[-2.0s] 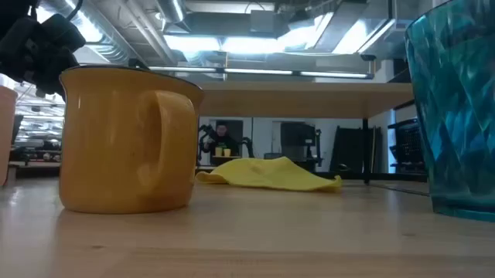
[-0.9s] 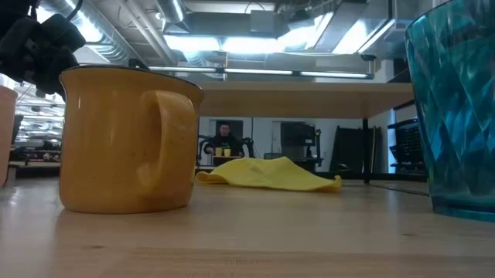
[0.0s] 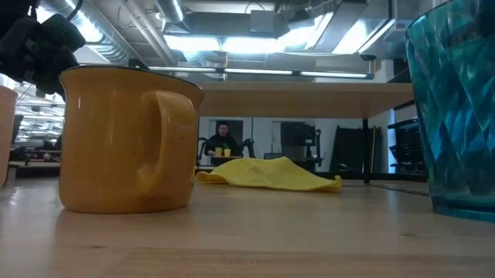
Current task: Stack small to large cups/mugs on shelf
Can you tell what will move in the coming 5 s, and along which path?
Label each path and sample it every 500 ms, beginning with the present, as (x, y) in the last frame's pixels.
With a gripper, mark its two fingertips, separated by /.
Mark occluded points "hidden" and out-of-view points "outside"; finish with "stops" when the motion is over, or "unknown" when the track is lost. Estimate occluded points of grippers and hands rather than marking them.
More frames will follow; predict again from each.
robot's right gripper: outside/(468, 5) outside outside outside outside outside outside outside outside outside outside

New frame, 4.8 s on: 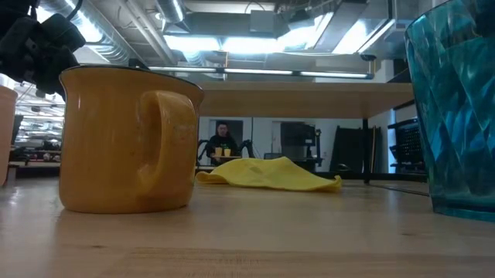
teal faceted tumbler: (469, 110) (469, 110) (469, 110) (469, 110) (470, 108) (451, 82) (347, 11) (299, 12) (341, 15) (366, 24) (374, 28)
robot's right gripper: outside outside/(483, 6) (471, 10)/(482, 19) (488, 38)/outside (493, 41)/outside outside outside outside outside outside (393, 2)/(393, 2)

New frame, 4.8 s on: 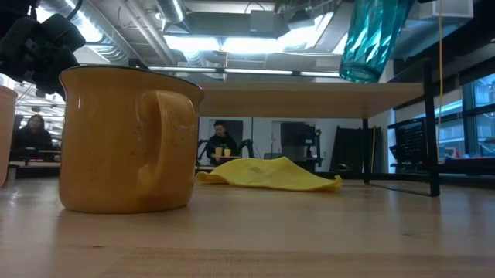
teal faceted tumbler: (375, 27) (373, 28) (371, 30) (365, 30) (356, 30) (358, 30) (360, 30) (361, 30) (360, 30) (354, 30) (350, 30)
robot's right gripper: outside (389, 6)/(390, 7) (386, 10)/(388, 12) (376, 6)/(378, 9) (362, 5)/(364, 8) outside outside outside (399, 10)/(402, 14) (384, 8)/(387, 12) (397, 3)/(400, 7)

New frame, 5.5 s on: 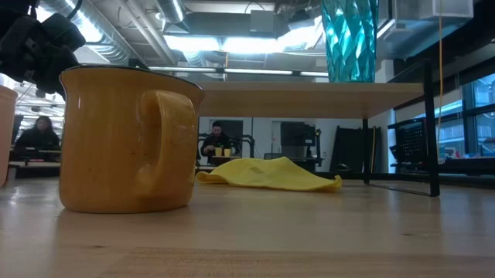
orange ceramic mug: (129, 140) (129, 140) (129, 140) (129, 140) (129, 140) (129, 140) (129, 140) (129, 140) (129, 140) (129, 140) (123, 127)
robot's left gripper: (116, 92)/(113, 89) (116, 92)/(113, 89) (117, 92)/(114, 89) (126, 70)/(125, 64) outside outside (114, 10)/(114, 6) (112, 32)/(121, 19) (107, 81)/(122, 72) (107, 116)/(121, 115) (117, 127)/(124, 127)

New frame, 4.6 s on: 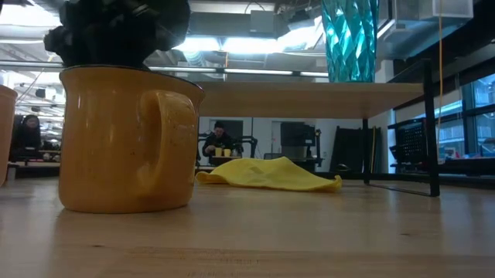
orange ceramic mug: (129, 140) (122, 123) (114, 107) hidden (225, 25) (236, 28) (252, 35) (267, 36) (270, 40) (265, 51) (265, 53)
robot's left gripper: (109, 119)/(123, 117) (118, 128)/(123, 128) (125, 105)/(126, 105) outside outside (236, 21)/(236, 21) (245, 50)/(245, 50) (253, 42)/(253, 41) (265, 49)/(265, 49) (261, 57)/(261, 56) (260, 60)/(261, 58)

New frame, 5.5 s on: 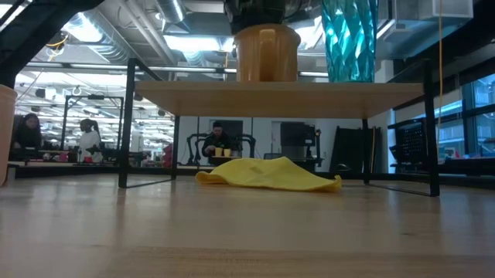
pale pink cup: (5, 134) (5, 134) (5, 134) (5, 134) (5, 134) (5, 114) (6, 81) (6, 47) (56, 43) (118, 46) (179, 50)
robot's left gripper: (261, 60)/(262, 56) (248, 44)/(250, 39) outside (51, 43)/(50, 37) outside outside outside outside outside (194, 24)/(194, 24) (204, 51)/(204, 51)

